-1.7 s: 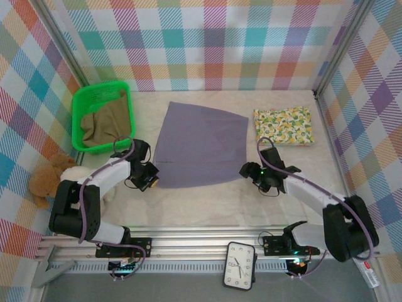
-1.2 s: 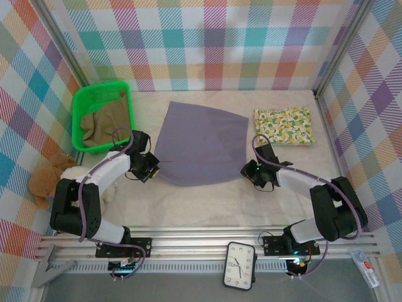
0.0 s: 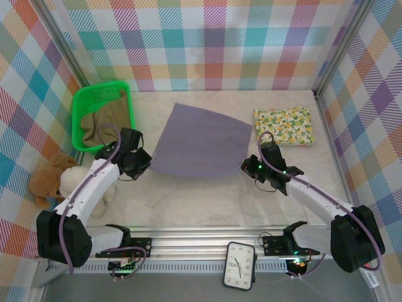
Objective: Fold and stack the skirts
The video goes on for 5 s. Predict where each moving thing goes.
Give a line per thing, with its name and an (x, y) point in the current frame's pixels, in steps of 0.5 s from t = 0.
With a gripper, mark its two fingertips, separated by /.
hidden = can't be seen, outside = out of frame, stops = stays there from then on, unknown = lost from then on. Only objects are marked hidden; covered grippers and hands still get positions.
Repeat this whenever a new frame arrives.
purple skirt: (201, 142) (201, 136) (200, 130) (201, 127) (202, 128) (202, 129) (202, 130) (202, 131) (196, 150) stops
robot's left gripper: (146, 166)/(146, 165) (156, 109)/(157, 109) (163, 100)/(163, 100) (164, 93)/(164, 93) (166, 98)/(166, 98) (164, 102)/(180, 92) (176, 116)/(190, 104) (172, 139)/(186, 128) (161, 161)/(176, 148) (167, 132)/(181, 120) (164, 137)/(178, 124)
robot's right gripper: (243, 165)/(243, 165) (248, 140)/(249, 140) (251, 135)/(251, 136) (251, 129)/(251, 129) (249, 129)/(249, 130) (240, 117)/(253, 130) (219, 124)/(233, 136) (217, 137)/(232, 146) (213, 144)/(227, 153) (209, 125)/(223, 135) (221, 128)/(236, 138)

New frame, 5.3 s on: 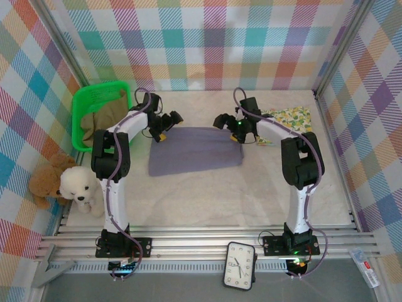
purple skirt: (195, 150) (195, 150) (195, 150) (195, 150) (195, 150) (195, 150) (194, 151) (193, 152) (185, 153) (175, 157) (179, 159)
robot's left gripper: (166, 136)/(180, 124) (172, 143)/(186, 130) (170, 141)/(185, 130) (192, 150)/(195, 149) (194, 166)/(196, 165) (195, 166)/(197, 165) (188, 160)/(198, 156) (153, 152)/(165, 144) (159, 152)/(161, 151) (159, 153)/(162, 151) (153, 148)/(157, 144)
robot's right gripper: (215, 126)/(229, 137) (201, 126)/(215, 135) (217, 132)/(234, 141) (230, 157)/(245, 169) (228, 151)/(240, 164) (230, 151)/(238, 162) (235, 155)/(235, 156) (237, 153)/(238, 153) (219, 134)/(219, 134) (169, 153)/(169, 153) (186, 155)/(187, 154)

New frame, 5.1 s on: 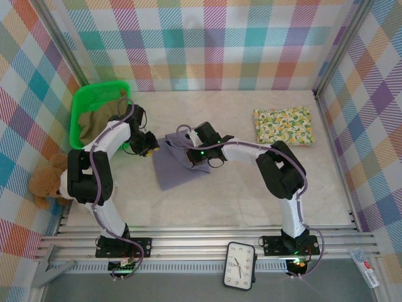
purple skirt: (181, 159) (186, 158) (189, 159) (191, 159) (192, 160) (193, 161) stops
robot's left gripper: (153, 153)/(157, 150) (167, 164)/(170, 163) (167, 162)/(171, 160) (165, 161)/(169, 159) (165, 160)/(169, 158) (162, 147)/(168, 143) (191, 167)/(196, 164) (179, 161)/(185, 158) (165, 151)/(182, 141) (164, 155)/(180, 145) (164, 162)/(177, 155)
robot's right gripper: (189, 156)/(190, 156) (198, 157)/(199, 156) (179, 162)/(180, 161) (193, 154)/(193, 154) (184, 169)/(187, 166) (192, 145)/(193, 145) (197, 144)/(197, 144) (208, 167)/(212, 170) (207, 143)/(214, 144) (207, 151)/(212, 151) (205, 146)/(207, 146)

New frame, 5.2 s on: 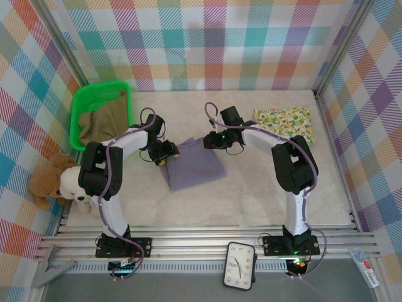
purple skirt: (192, 164) (192, 164) (188, 162) (186, 161) (184, 160) (184, 160) (184, 160) (185, 161) (199, 153) (224, 140) (248, 127)
robot's left gripper: (166, 161)/(176, 156) (170, 159)/(172, 158) (167, 163)/(167, 163) (162, 164)/(165, 161) (158, 151)/(163, 145) (170, 168)/(175, 163) (170, 168)/(174, 163) (169, 168)/(174, 163) (168, 168)/(173, 163) (156, 171)/(169, 156) (155, 170)/(169, 154)
robot's right gripper: (204, 146)/(208, 146) (207, 146)/(207, 146) (197, 136)/(197, 136) (191, 133)/(195, 133) (203, 138)/(204, 138) (197, 152)/(199, 152) (193, 143)/(208, 144) (189, 149)/(203, 151) (192, 156)/(196, 158) (210, 146)/(211, 147) (256, 117)/(257, 116)

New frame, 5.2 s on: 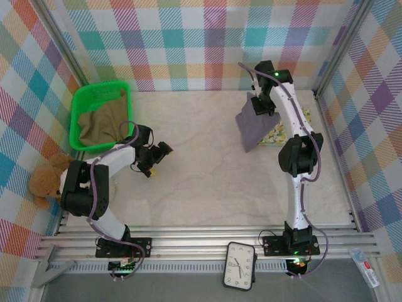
purple skirt: (258, 122) (271, 121) (282, 120) (282, 124) stops
olive brown skirt: (106, 122) (106, 122) (106, 122) (106, 122) (106, 122) (106, 122) (106, 122) (106, 122) (106, 118) (103, 81) (180, 133)
robot's left gripper: (155, 170)/(169, 154) (155, 170)/(169, 155) (155, 171)/(169, 155) (155, 171)/(169, 156) (154, 165)/(168, 149) (127, 135)/(144, 120) (97, 134)/(113, 120) (113, 134)/(120, 128) (107, 104)/(107, 104) (106, 46)/(106, 46) (186, 105)/(192, 102)
robot's right gripper: (263, 112)/(264, 111) (272, 106)/(273, 106) (294, 118)/(295, 118) (293, 124)/(295, 124) (290, 112)/(312, 116) (255, 126)/(274, 135) (257, 121)/(274, 133) (253, 118)/(269, 129) (253, 115)/(270, 126) (253, 117)/(270, 126) (256, 125)/(272, 135)

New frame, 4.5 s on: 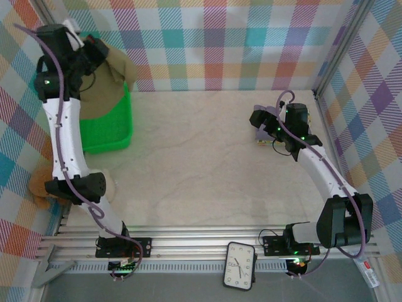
olive brown skirt: (103, 81) (180, 133) (205, 140) (205, 140) (205, 140) (205, 140) (204, 140) (200, 138) (206, 131) (218, 119) (214, 137)
robot's left gripper: (105, 46)/(105, 46) (185, 103)/(191, 101) (193, 132)/(213, 124) (162, 144)/(179, 130) (157, 157)/(171, 141) (159, 159)/(173, 143) (161, 163)/(175, 148) (162, 145)/(178, 132) (144, 138)/(159, 123) (136, 137)/(150, 121) (139, 140)/(153, 124)
robot's right gripper: (253, 117)/(270, 125) (256, 125)/(272, 135) (250, 128)/(266, 134) (234, 137)/(250, 145) (236, 157)/(244, 165) (228, 169)/(234, 174) (233, 166)/(233, 166) (232, 136)/(232, 136) (230, 82)/(230, 81) (208, 111)/(208, 110) (206, 170)/(207, 169)

